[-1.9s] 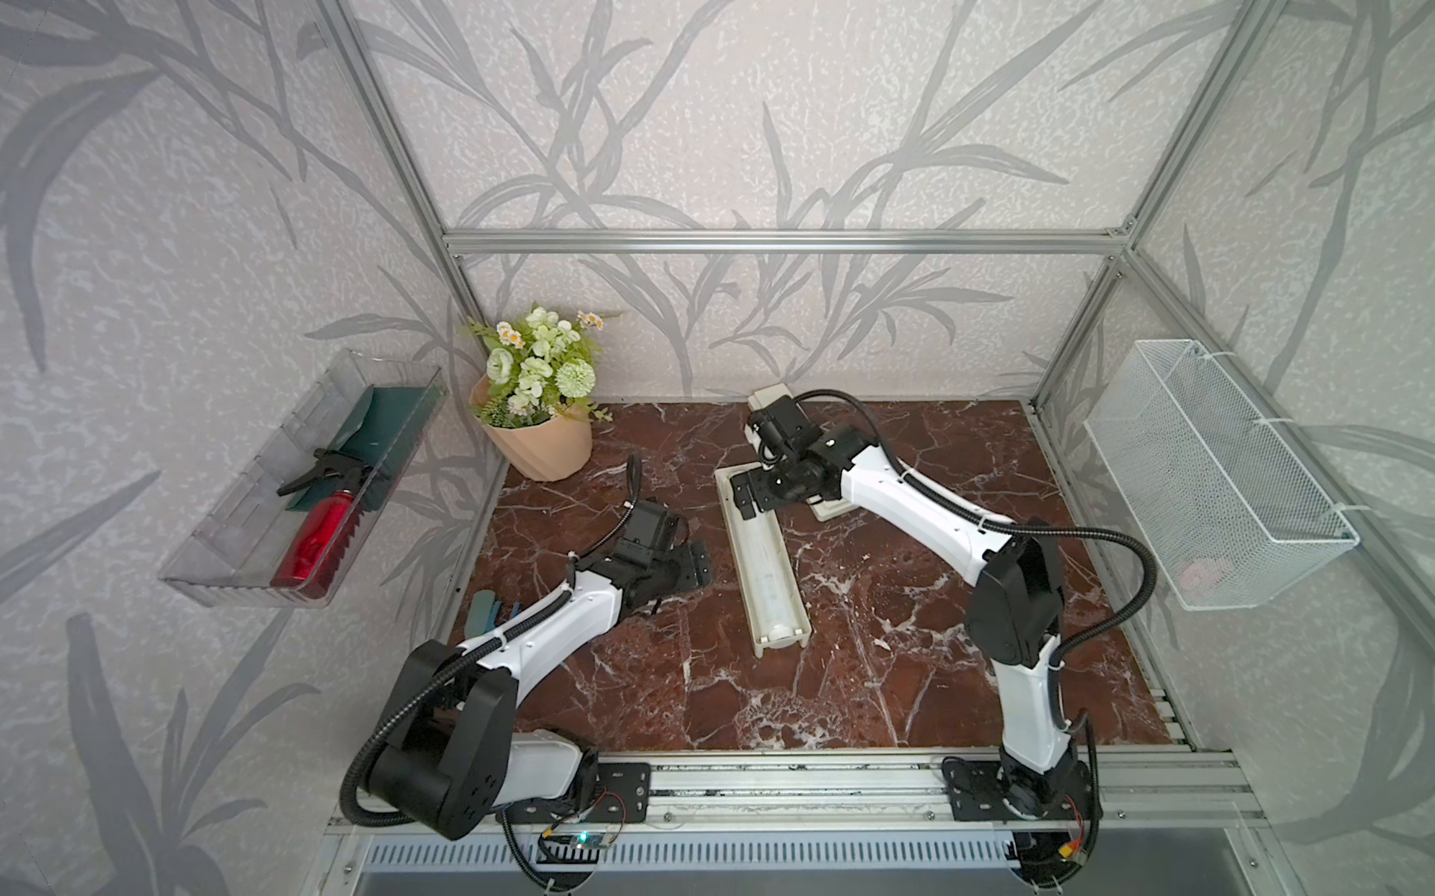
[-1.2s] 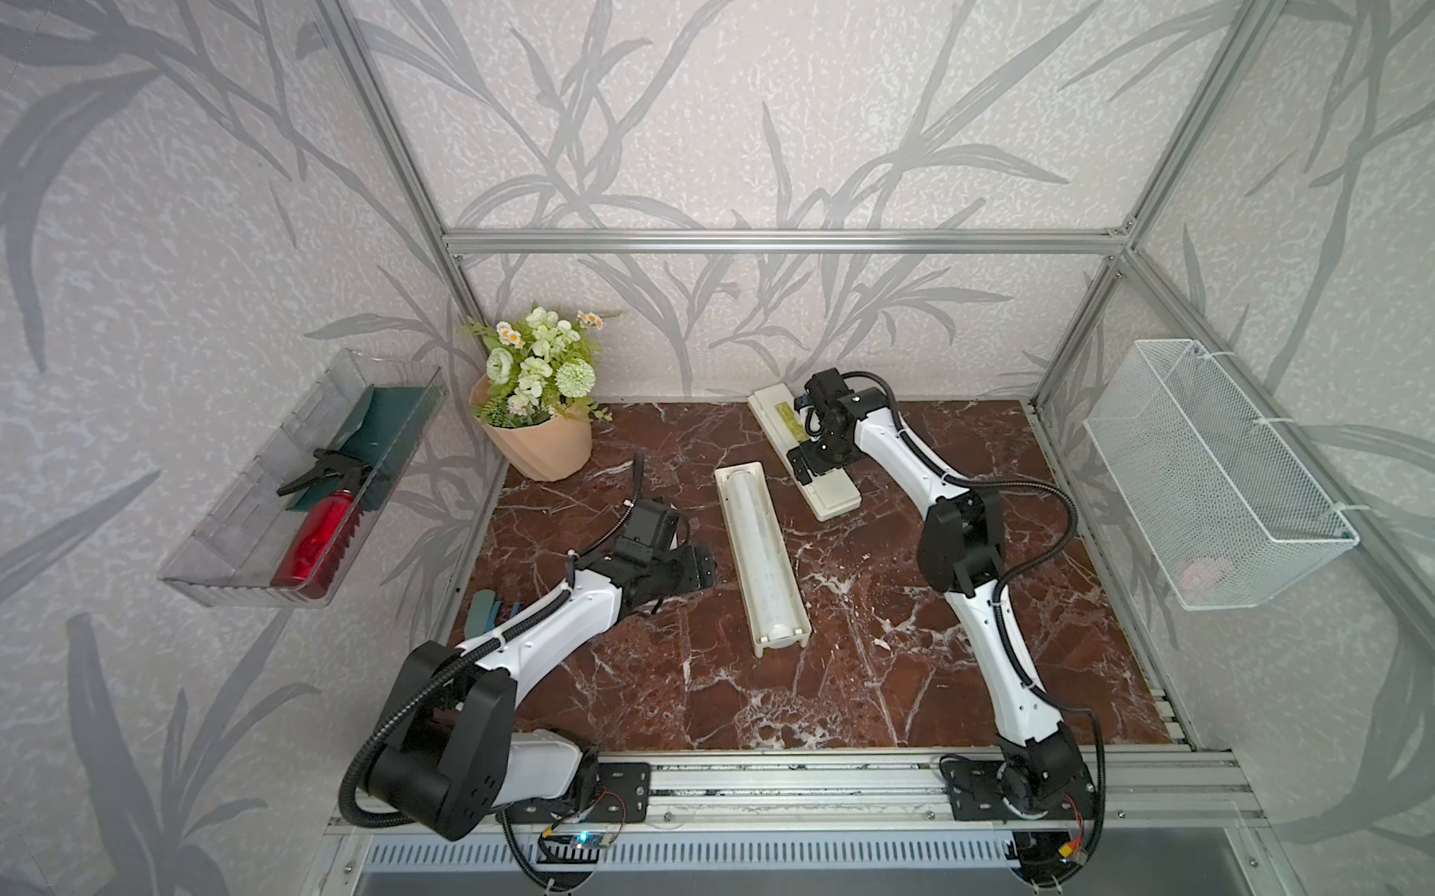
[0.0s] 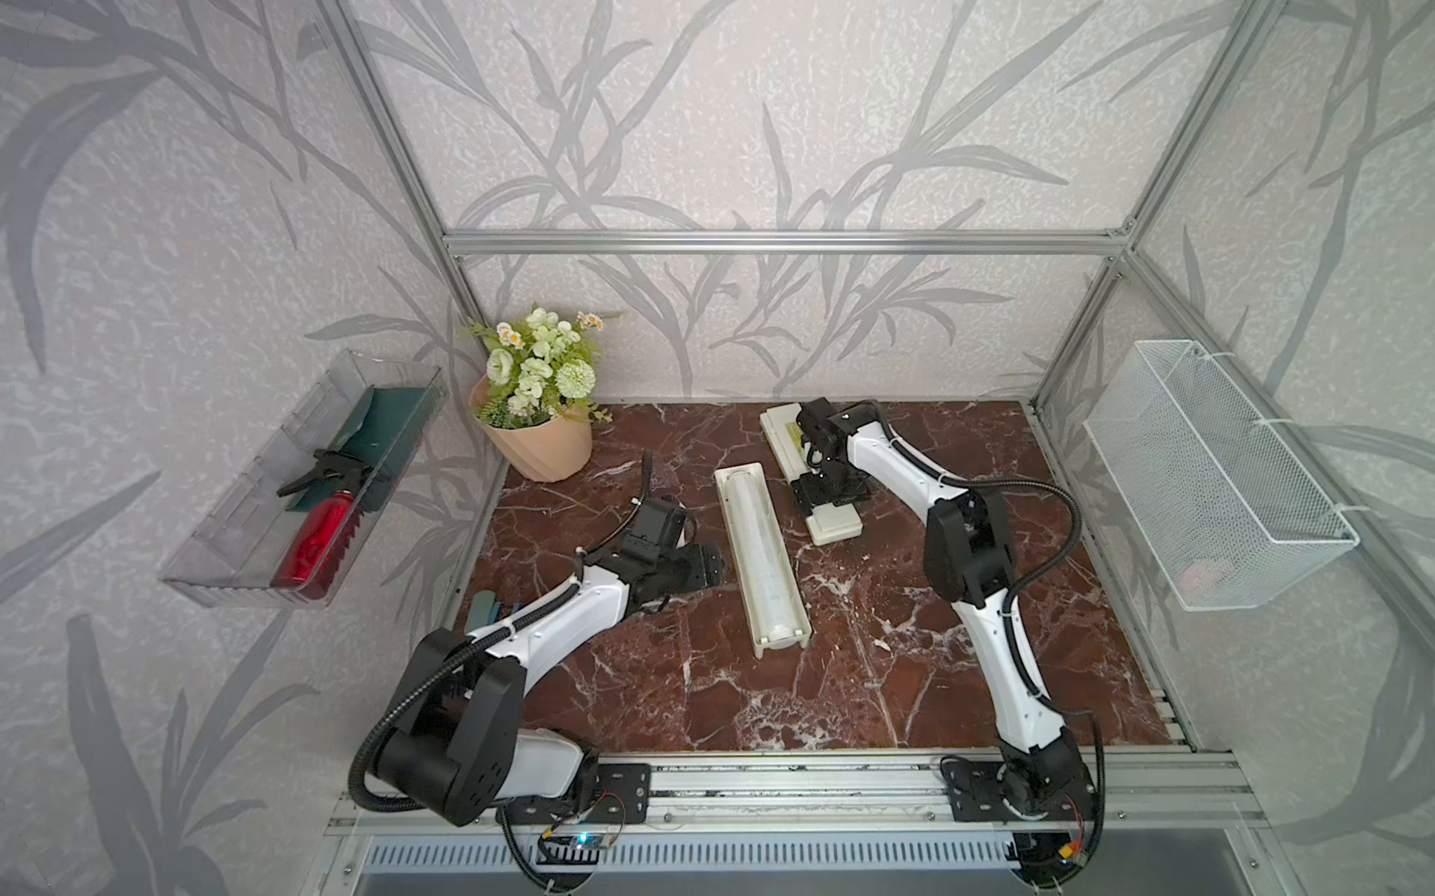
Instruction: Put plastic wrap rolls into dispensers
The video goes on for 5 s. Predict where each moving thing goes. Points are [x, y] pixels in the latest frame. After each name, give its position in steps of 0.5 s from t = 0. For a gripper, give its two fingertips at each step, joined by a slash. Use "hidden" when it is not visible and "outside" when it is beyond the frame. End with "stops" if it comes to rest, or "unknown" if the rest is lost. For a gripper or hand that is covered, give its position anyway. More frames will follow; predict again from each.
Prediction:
cream dispenser lid with yellow label: [809, 473] [802, 487] [789, 507] [767, 539] [765, 543] [765, 549] [763, 558] [756, 560] stops
robot's left gripper: [680, 574]/[724, 564] [686, 569]/[730, 558] [688, 566]/[732, 556] [683, 567]/[728, 556] [681, 568]/[724, 557] [677, 572]/[711, 563] [691, 586]/[716, 576] [691, 580]/[725, 566] [679, 579]/[726, 560] [694, 579]/[741, 562] [712, 565]/[740, 554]
robot's right gripper: [801, 515]/[843, 504] [803, 519]/[851, 512] [769, 553]/[819, 547] [747, 588]/[796, 583] [747, 596]/[796, 590] [745, 603]/[794, 597] [746, 608]/[794, 602] [737, 623]/[791, 611] [734, 630]/[789, 615] stops

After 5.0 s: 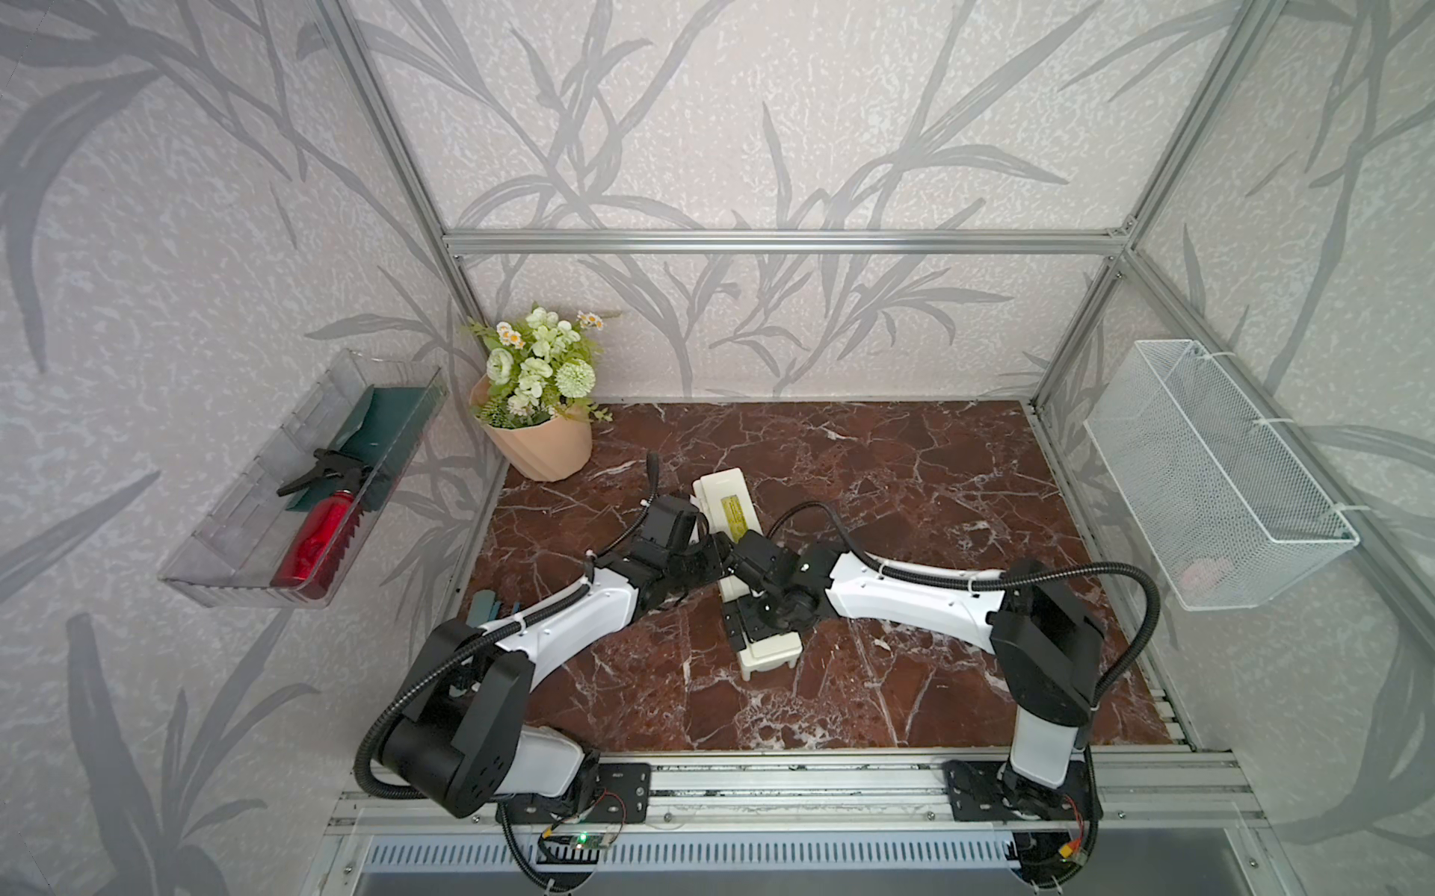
robot's left gripper: [711, 565]/[739, 554] [710, 556]/[737, 547] [709, 553]/[735, 545] [707, 551]/[734, 544] [698, 559]/[735, 550] [684, 556]/[700, 553] [695, 626]/[696, 625] [711, 618]/[712, 617] [718, 611]/[718, 610] [721, 619]/[721, 618] [705, 552]/[717, 545]

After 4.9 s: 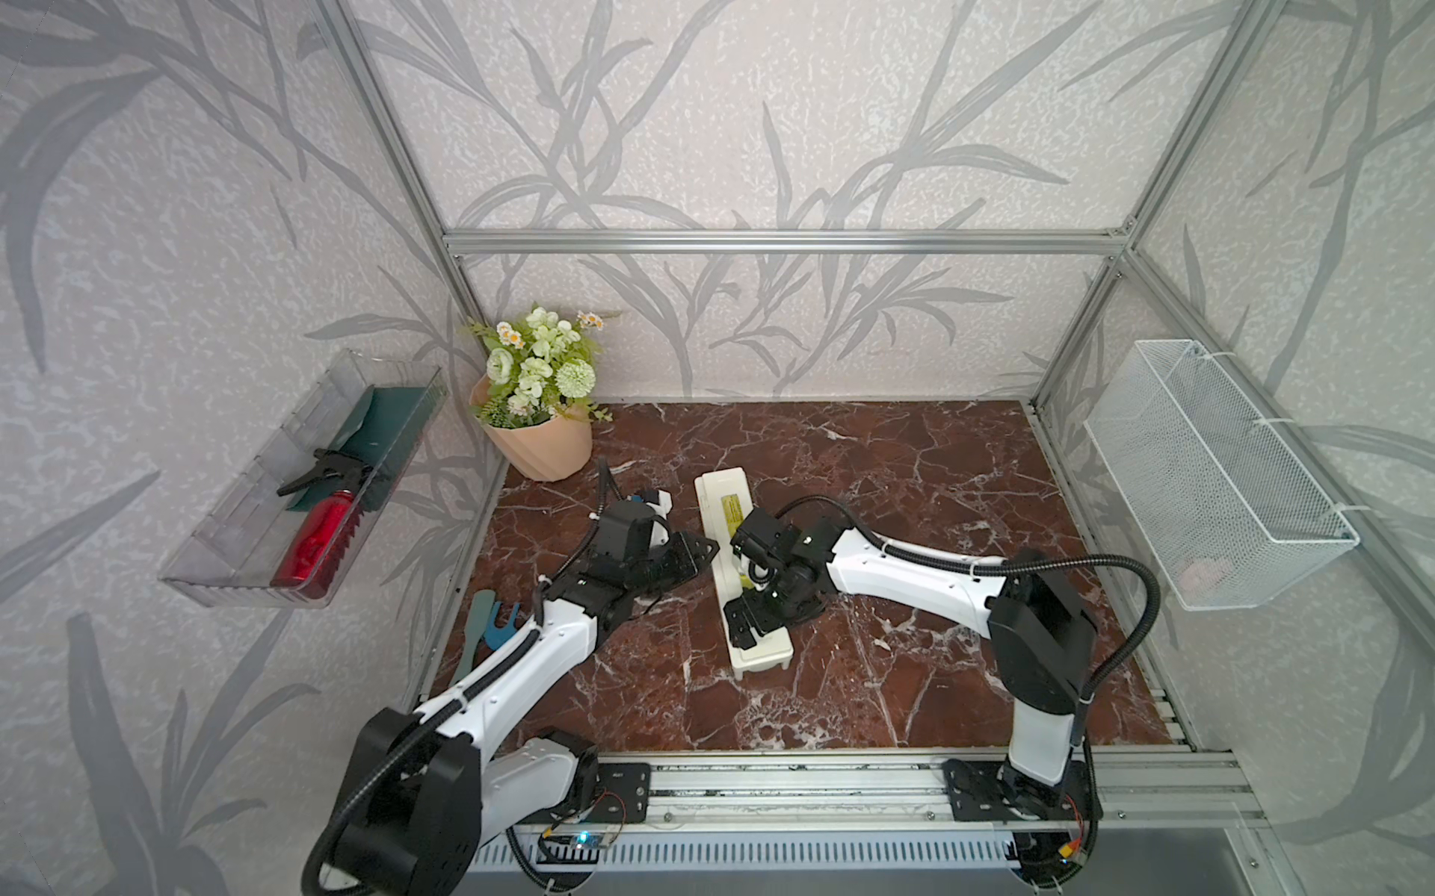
robot's left gripper: [705, 554]/[717, 547] [704, 518]/[718, 510] [662, 499]/[689, 482] [656, 512]/[684, 494] [661, 519]/[688, 500] [687, 523]/[713, 506] [704, 509]/[730, 493] [707, 508]/[732, 495] [708, 505]/[732, 494] [724, 496]/[728, 494] [741, 486]/[742, 486]
robot's right gripper: [736, 640]/[786, 618] [751, 596]/[800, 578] [707, 525]/[755, 505] [714, 520]/[759, 497] [718, 519]/[756, 501] [721, 521]/[767, 503] [744, 543]/[790, 527] [745, 591]/[788, 584] [740, 618]/[786, 610] [746, 605]/[782, 603] [725, 626]/[762, 624]

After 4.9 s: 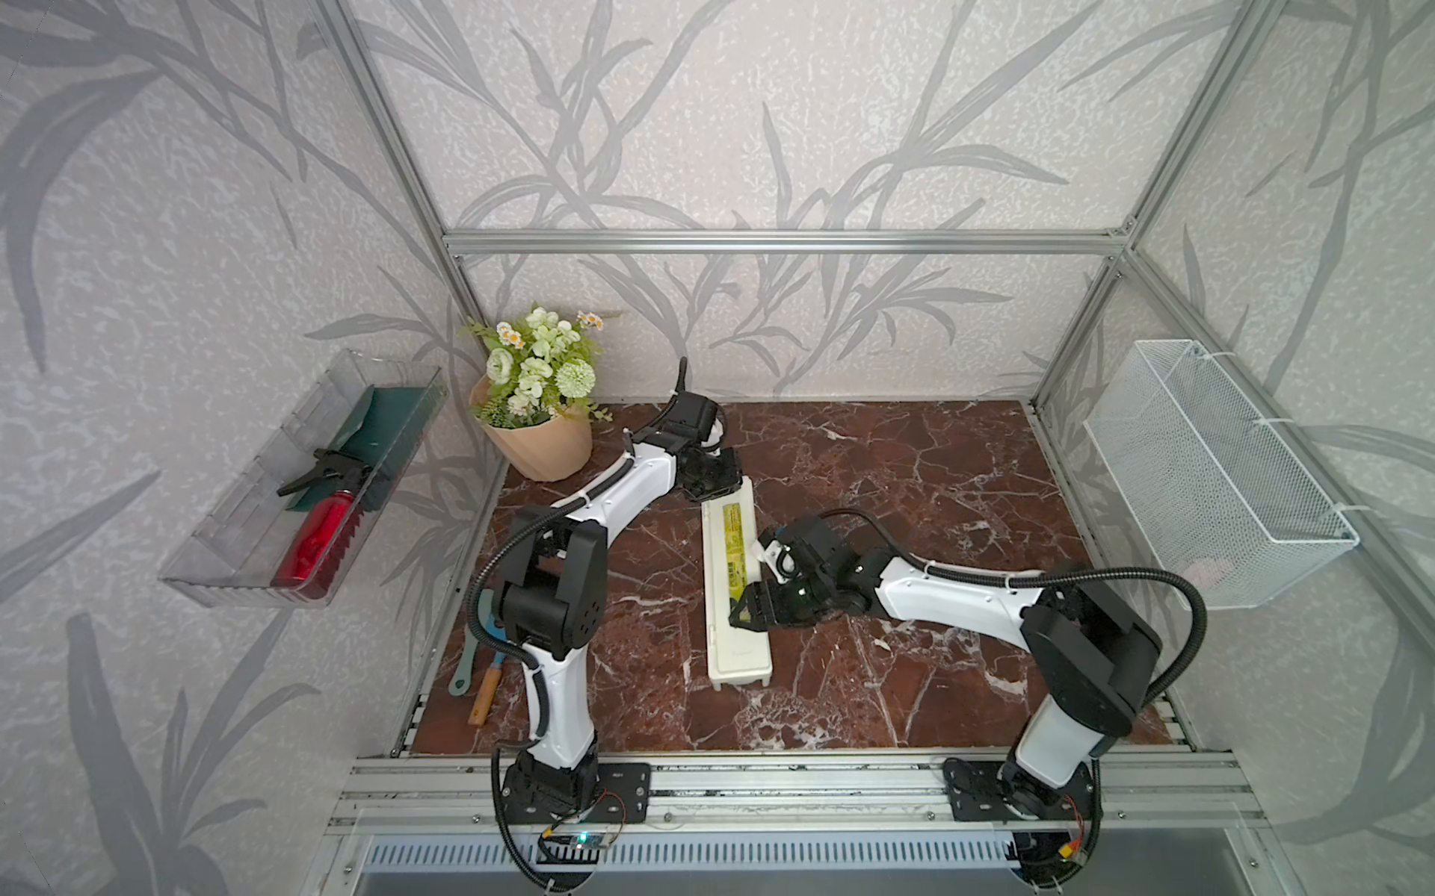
robot's left gripper: [739, 487]/[740, 486] [742, 492]/[746, 491] [746, 496]/[747, 496] [730, 496]/[763, 493] [708, 500]/[751, 503] stops
robot's right gripper: [731, 622]/[763, 621] [770, 561]/[799, 569] [764, 529]/[772, 535] [758, 520]/[765, 527] [758, 524]/[764, 531] [759, 528]/[759, 529] [758, 528]/[758, 529] [755, 526]/[756, 527] [754, 520]/[754, 521] stops

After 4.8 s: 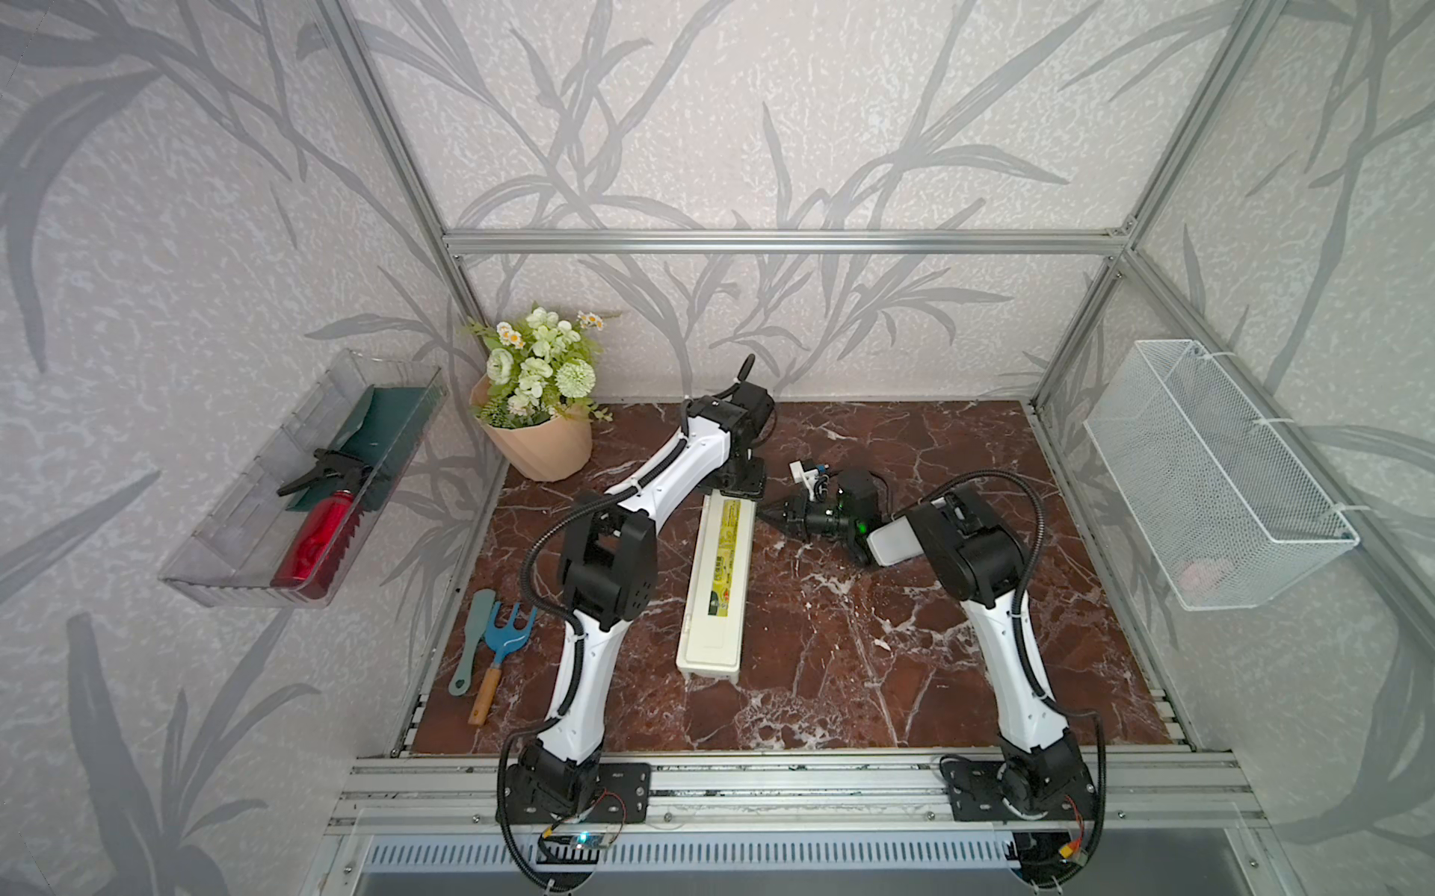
robot's left gripper: [717, 495]/[754, 500] [715, 495]/[752, 501] [714, 496]/[750, 503] [714, 494]/[751, 501] [714, 489]/[750, 497] [712, 487]/[748, 495] [702, 483]/[741, 491] [698, 485]/[737, 488] [700, 485]/[739, 488] [696, 485]/[745, 485] [666, 485]/[719, 486]

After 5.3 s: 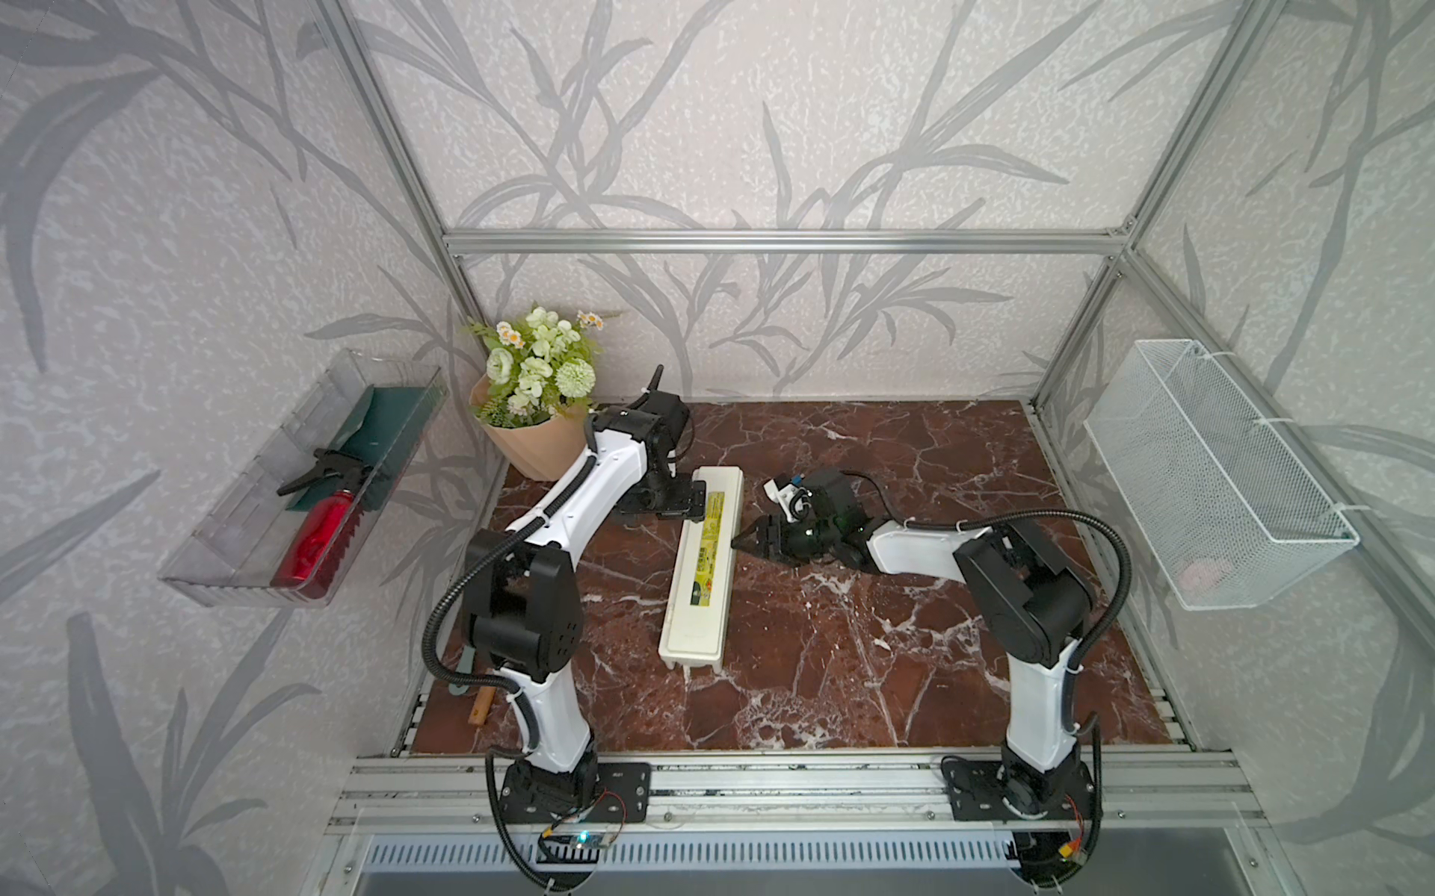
cream dispenser lid with yellow label: [702, 564] [703, 564] [709, 564] [726, 564] [729, 564] [731, 561] [746, 560] [731, 560] [711, 567] stops
cream dispenser base with wrap roll: [706, 578] [707, 578] [711, 578] [729, 578] [731, 578] [738, 582] [765, 587] stops
robot's left gripper: [639, 522]/[695, 520] [627, 556]/[682, 549] [645, 549]/[694, 538] [668, 542]/[717, 531] [669, 545]/[718, 535] [664, 553]/[712, 542] [692, 576]/[738, 564] [670, 564]/[720, 556] [654, 503]/[708, 497] [738, 485]/[773, 490] [766, 495]/[784, 499]
robot's right gripper: [734, 543]/[753, 551] [740, 555]/[762, 561] [738, 555]/[761, 561] [757, 555]/[784, 561] [760, 554]/[788, 561] [750, 527]/[778, 535] [728, 504]/[754, 510] [725, 496]/[754, 499] [733, 507]/[758, 512] [800, 492]/[820, 507] [809, 509]/[819, 520]

